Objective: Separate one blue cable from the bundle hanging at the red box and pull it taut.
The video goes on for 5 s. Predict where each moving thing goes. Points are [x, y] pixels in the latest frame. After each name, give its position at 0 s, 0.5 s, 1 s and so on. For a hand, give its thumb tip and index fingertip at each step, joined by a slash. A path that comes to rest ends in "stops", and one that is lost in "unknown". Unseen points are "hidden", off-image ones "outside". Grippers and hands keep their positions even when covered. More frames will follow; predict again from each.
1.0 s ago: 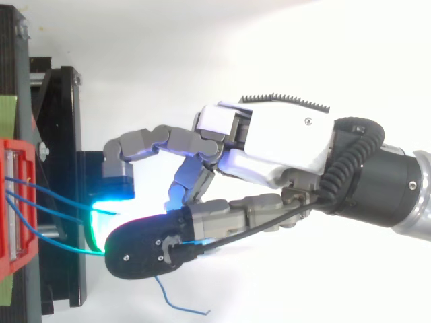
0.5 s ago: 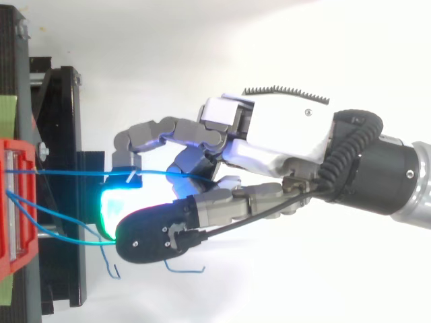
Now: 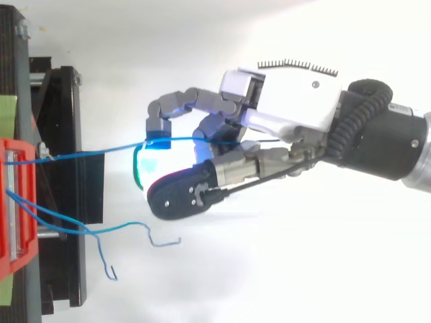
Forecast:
blue cable with yellow marker: [141, 143] [138, 130] [133, 111] [135, 98] [134, 96] [128, 106] [130, 115] [137, 121] stops
five-fingered robot hand: [154, 201]/[154, 185] [148, 144]/[152, 160] [143, 116]/[144, 140] [137, 126]/[140, 138] [130, 117]/[136, 132] [123, 96]/[130, 124] [117, 137]/[128, 136] [112, 154]/[127, 152] [112, 144]/[127, 150] [116, 141]/[126, 148] [119, 122]/[124, 141]

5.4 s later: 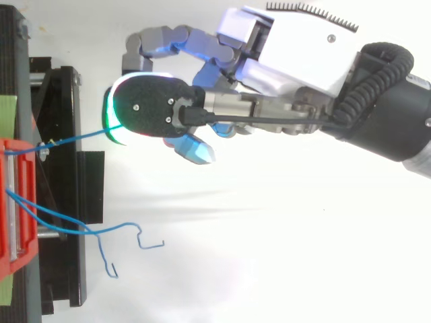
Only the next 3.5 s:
blue cable with yellow marker: [135, 122] [134, 121] [136, 131] [139, 146] stops
five-fingered robot hand: [122, 106]/[123, 137] [115, 120]/[120, 127] [115, 149]/[122, 136] [118, 178]/[127, 152] [118, 176]/[128, 153] stops

